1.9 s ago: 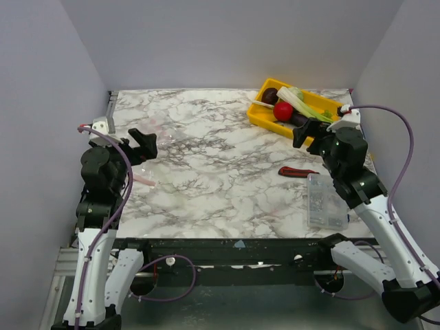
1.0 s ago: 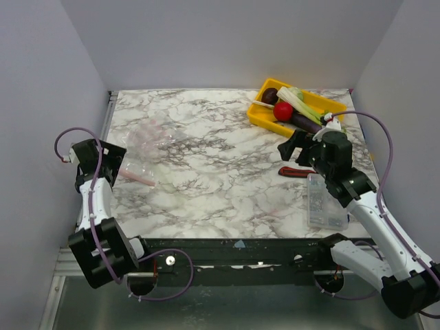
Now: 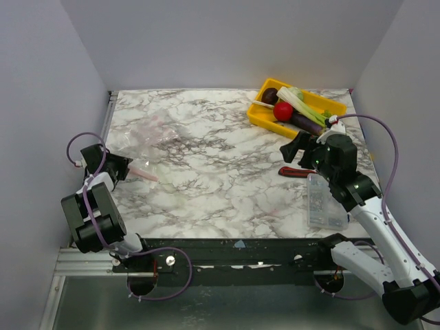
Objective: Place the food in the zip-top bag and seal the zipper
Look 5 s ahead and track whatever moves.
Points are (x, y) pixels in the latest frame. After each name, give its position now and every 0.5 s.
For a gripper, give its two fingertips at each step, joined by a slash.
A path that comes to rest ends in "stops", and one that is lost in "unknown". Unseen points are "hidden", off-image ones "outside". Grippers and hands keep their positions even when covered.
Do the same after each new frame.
clear zip-top bag: (146, 144) (147, 139) (149, 137) (165, 144) (212, 159) (221, 167) (213, 161) (206, 155) (208, 155) (204, 166) (202, 173)
robot's left gripper: (129, 167)/(130, 160) (134, 160)/(134, 160) (140, 128)/(140, 128) (181, 138)/(181, 138) (228, 167)/(228, 167) (236, 175)/(246, 180) (234, 170)/(246, 180) (231, 171)/(239, 181) (226, 163)/(226, 163) (219, 167)/(219, 167) (216, 166)/(216, 166)
robot's right gripper: (282, 147)/(303, 151) (281, 147)/(302, 152) (270, 156)/(290, 160) (247, 158)/(262, 161) (262, 160)/(278, 166) (275, 165)/(290, 173) (270, 177)/(283, 186) (279, 176)/(290, 186) (268, 179)/(281, 187) (234, 167)/(243, 170) (220, 173)/(220, 173)

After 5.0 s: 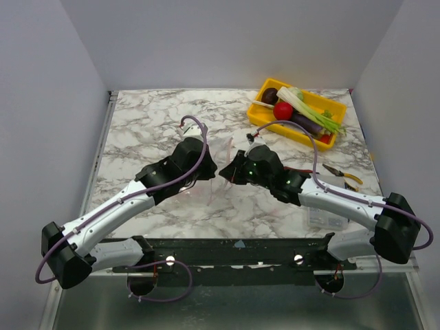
clear zip-top bag: (202, 174) (197, 177) (189, 174) (188, 172) (188, 170) (189, 169) (192, 171) (193, 171) (192, 170) (188, 168) (189, 165)
red tomato: (283, 111) (283, 111) (283, 111) (283, 111) (283, 111) (283, 111) (283, 111) (283, 112) (281, 121) (239, 144) (217, 149)
robot's left gripper: (215, 166)/(215, 166) (204, 164)/(212, 165) (189, 156)/(189, 156) (189, 162)/(189, 162) (197, 151)/(197, 151) (195, 156)/(195, 156) (203, 160)/(203, 160) (206, 161)/(206, 161) (204, 160)/(204, 160) (201, 157)/(201, 157) (203, 154)/(203, 154)
robot's right gripper: (220, 173)/(220, 173) (212, 175)/(212, 175) (217, 175)/(217, 175) (208, 171)/(208, 171) (215, 162)/(227, 162) (267, 118)/(288, 126) (273, 104)/(293, 110) (273, 107)/(294, 112) (277, 117)/(291, 120) (238, 149)/(250, 149) (206, 154)/(214, 146)

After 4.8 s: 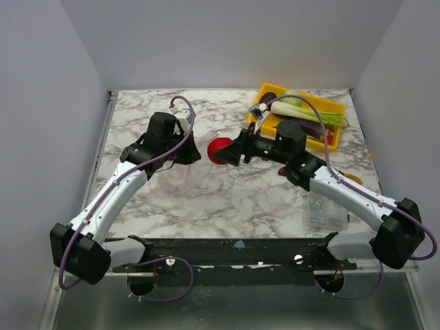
clear zip-top bag: (187, 166) (191, 164) (192, 161) (191, 159) (193, 157) (197, 153) (198, 156) (199, 162) (196, 162) (189, 159) (180, 154)
red tomato: (219, 151) (215, 147) (213, 148) (210, 159) (207, 164) (206, 162) (205, 166) (202, 171) (196, 175) (185, 179) (171, 178)
robot's left gripper: (201, 156)/(201, 156) (203, 151)/(203, 151) (202, 146)/(202, 146) (202, 144)/(202, 144) (201, 144)/(201, 144) (200, 142)/(200, 142) (199, 147)/(199, 147) (193, 154)/(193, 154) (188, 150)/(188, 150) (174, 149)/(174, 149) (171, 143)/(171, 143)
robot's right gripper: (215, 153)/(223, 148) (204, 150)/(214, 144) (206, 149)/(219, 146) (201, 148)/(219, 144) (216, 143)/(233, 141) (212, 141)/(214, 141) (211, 141)/(211, 141) (211, 149)/(211, 149) (205, 144)/(205, 144) (201, 144)/(205, 143) (195, 137)/(214, 131)

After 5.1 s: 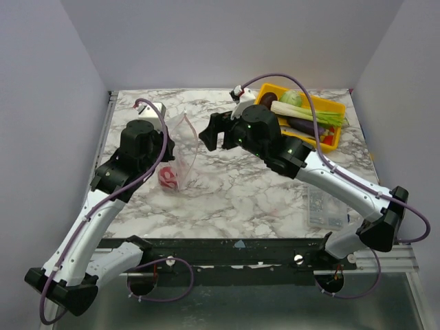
clear zip-top bag: (178, 153) (181, 156) (188, 160) (194, 165) (196, 166) (195, 165) (194, 165) (192, 164) (191, 163) (194, 162) (199, 160)
red tomato: (168, 177) (168, 175) (171, 174) (174, 173) (174, 173) (174, 173) (175, 174) (176, 176) (177, 174) (180, 174) (183, 175)
purple eggplant: (308, 127) (308, 127) (308, 127) (308, 127) (307, 127) (299, 128) (279, 129) (260, 130) (244, 148) (229, 167) (217, 163)
robot's left gripper: (173, 143)/(173, 143) (183, 142)/(183, 142) (192, 151)/(192, 151) (203, 159)/(203, 159) (203, 159)/(203, 159) (203, 158)/(203, 158) (200, 157)/(200, 157) (199, 156)/(199, 156) (197, 155)/(197, 155) (203, 153)/(203, 153) (205, 150)/(205, 150)
robot's right gripper: (200, 134)/(221, 128) (291, 95)/(316, 102) (316, 115)/(339, 118) (311, 126)/(331, 121) (305, 134)/(320, 128) (305, 135)/(313, 130) (291, 141)/(300, 137) (267, 135)/(275, 138) (240, 151)/(244, 156) (226, 174)/(229, 182) (221, 169)/(224, 178)

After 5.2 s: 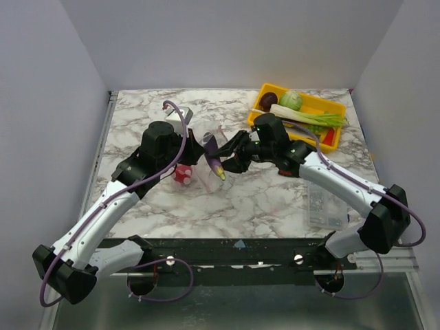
red tomato: (182, 174) (181, 175) (183, 176) (189, 171) (199, 160) (199, 166) (199, 166) (199, 166) (201, 164) (204, 163) (204, 162)
purple eggplant: (212, 155) (203, 162) (201, 163) (200, 164) (199, 172) (204, 178) stops
robot's left gripper: (205, 150)/(205, 150) (204, 151)/(204, 151) (204, 151)/(204, 151) (187, 128)/(187, 128) (186, 140)/(186, 140) (187, 140)/(187, 140) (189, 145)/(189, 145) (191, 144)/(191, 144) (192, 146)/(192, 146) (194, 146)/(194, 146) (188, 144)/(188, 144)
robot's right gripper: (210, 158)/(215, 167) (207, 157)/(221, 171) (215, 156)/(230, 159) (201, 137)/(201, 137) (210, 152)/(210, 152) (208, 147)/(211, 146) (209, 141)/(228, 141) (277, 94)/(299, 100) (260, 110)/(275, 104) (256, 112)/(266, 104) (259, 111)/(259, 110)

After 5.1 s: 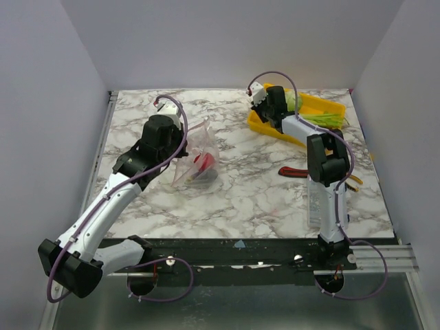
clear zip-top bag: (197, 156) (184, 151) (174, 150) (182, 156) (183, 155) (184, 156) (185, 155) (186, 155) (185, 158) (181, 159) (177, 159)
red tomato: (203, 162) (184, 162) (162, 166) (171, 164) (171, 165) (171, 166) (173, 166) (175, 166) (174, 165) (169, 163) (165, 161)
purple eggplant: (203, 177) (188, 171) (174, 168) (183, 170) (183, 171) (184, 171) (184, 171) hidden hidden hidden hidden
green onion: (280, 112) (273, 97) (262, 91) (239, 165) (210, 204) (198, 195) (189, 185) (199, 178) (203, 180) (195, 180) (195, 177)
robot's left gripper: (186, 142)/(186, 142) (165, 138)/(165, 138) (170, 137)/(170, 137) (188, 141)/(188, 141) (188, 142)/(188, 142) (188, 143)/(188, 143) (192, 144)/(192, 144) (196, 145)/(196, 145) (195, 146)/(195, 146) (194, 146)/(194, 146) (193, 151)/(193, 151)
robot's right gripper: (259, 112)/(259, 111) (266, 80)/(266, 80) (268, 56)/(268, 56) (232, 129)/(232, 129) (198, 163)/(198, 163) (197, 151)/(197, 151) (199, 142)/(199, 142) (198, 133)/(200, 136) (196, 146)/(198, 148) (195, 146)/(195, 146) (188, 144)/(195, 145)

